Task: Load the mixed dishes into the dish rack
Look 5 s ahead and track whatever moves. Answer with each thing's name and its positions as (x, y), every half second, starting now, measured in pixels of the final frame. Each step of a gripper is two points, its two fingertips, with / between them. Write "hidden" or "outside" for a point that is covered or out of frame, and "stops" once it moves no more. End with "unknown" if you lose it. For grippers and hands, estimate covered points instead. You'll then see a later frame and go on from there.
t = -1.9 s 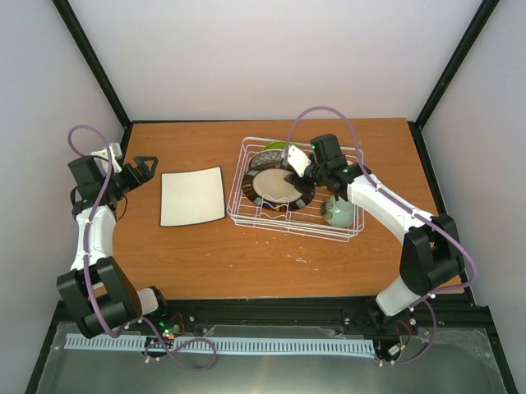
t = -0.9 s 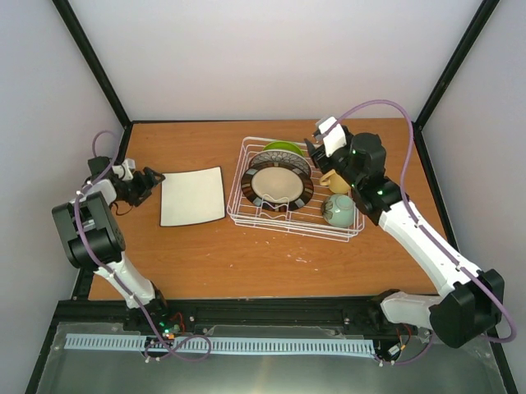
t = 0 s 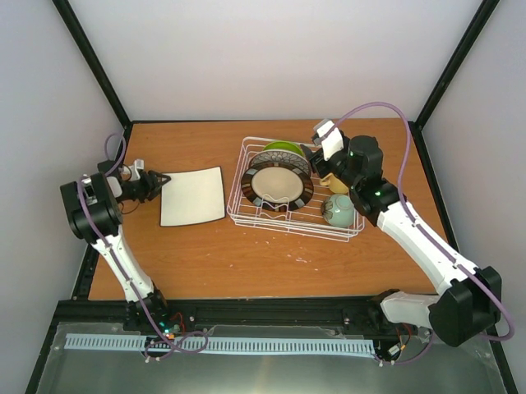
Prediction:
white square plate: (192, 197) (197, 194) (197, 194) (187, 174) (176, 152) (176, 148) (183, 154) (185, 155) (188, 157) (192, 152) (207, 141)
robot's left gripper: (165, 186)/(169, 178) (171, 183)/(171, 182) (169, 181)/(170, 180) (157, 169)/(157, 169) (141, 133)/(141, 133) (139, 124)/(139, 124) (148, 130)/(148, 130) (151, 131)/(151, 131) (152, 131)/(153, 130) (145, 128)/(152, 124) (129, 129)/(144, 122)
robot's right gripper: (302, 145)/(321, 131) (299, 147)/(317, 133) (298, 147)/(315, 133) (292, 146)/(309, 132) (264, 151)/(273, 137) (238, 153)/(238, 146) (218, 157)/(216, 153) (207, 151)/(207, 151) (211, 152)/(211, 152) (213, 145)/(213, 144) (228, 134)/(228, 133)

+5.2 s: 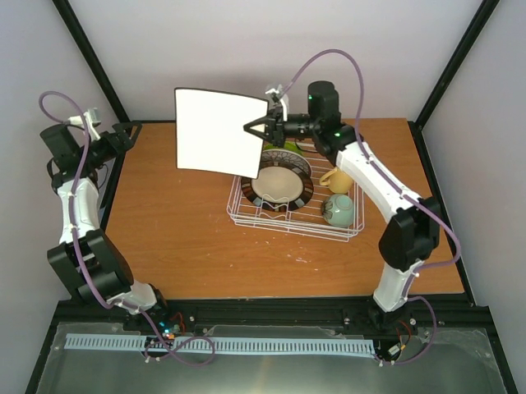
white square plate: (219, 132) (261, 144) (273, 160) (276, 171) (273, 176) (272, 183) (268, 185) (270, 186) (273, 187) (270, 185) (265, 182)
robot's left gripper: (124, 134)/(139, 125) (125, 147)/(141, 136) (127, 151)/(143, 140) (131, 158)/(147, 147) (133, 160)/(149, 150) stops
robot's right gripper: (244, 127)/(245, 125) (282, 141)/(283, 139) (294, 158)/(296, 155) (297, 166)/(298, 164) (293, 174)/(295, 172) (291, 178)/(293, 176) (289, 181)/(290, 178) (289, 183)/(290, 181) (294, 188)/(295, 186) (290, 183)/(292, 181) (287, 180)/(288, 178)

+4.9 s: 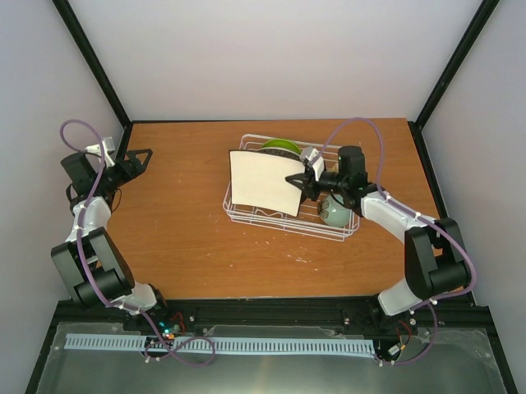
robot's right gripper: (287, 180)/(288, 177) (286, 181)/(287, 179) (288, 182)/(289, 179) (288, 183)/(289, 181) (282, 181)/(283, 179) (283, 182)/(284, 179) (286, 182)/(289, 177) (288, 181)/(295, 174) (288, 182)/(289, 180) (294, 202)/(300, 193) (293, 202)/(307, 186)

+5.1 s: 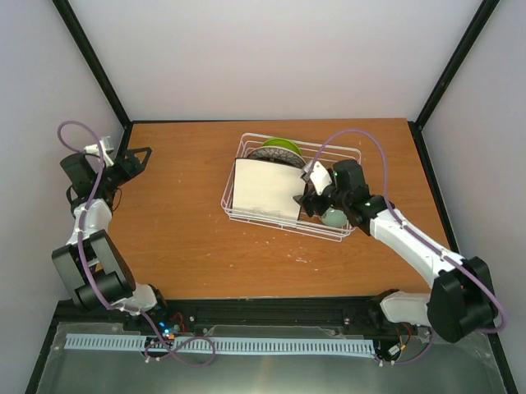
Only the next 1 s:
robot's left gripper: (136, 159)/(149, 149) (170, 149)/(183, 146) (197, 165)/(212, 161)
robot's right gripper: (294, 198)/(314, 178) (311, 165)/(342, 150) (329, 162)/(361, 166)

